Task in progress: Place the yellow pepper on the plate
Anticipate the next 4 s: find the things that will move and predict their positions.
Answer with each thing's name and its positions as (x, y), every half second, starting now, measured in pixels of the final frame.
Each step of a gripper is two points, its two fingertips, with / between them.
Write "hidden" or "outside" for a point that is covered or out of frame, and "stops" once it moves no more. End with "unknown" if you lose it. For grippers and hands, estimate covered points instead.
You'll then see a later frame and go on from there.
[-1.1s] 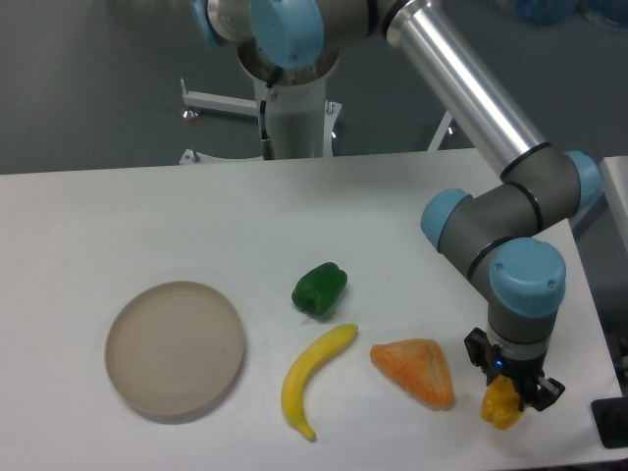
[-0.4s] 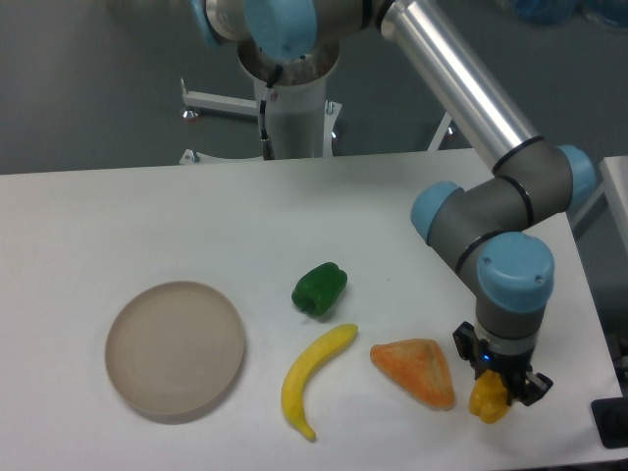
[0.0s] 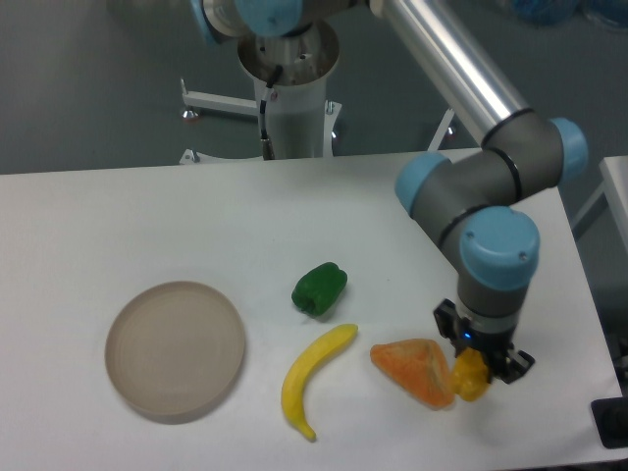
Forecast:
yellow pepper: (472, 372) (393, 342) (302, 323) (223, 321) (181, 323) (168, 320) stops
gripper: (493, 376)/(472, 360) (413, 344)/(392, 329) (317, 311)/(296, 297) (234, 319)/(210, 308) (188, 322)/(166, 310) (177, 323)/(156, 311) (186, 328)/(142, 301) (228, 333)/(182, 305) (339, 330)/(292, 299)

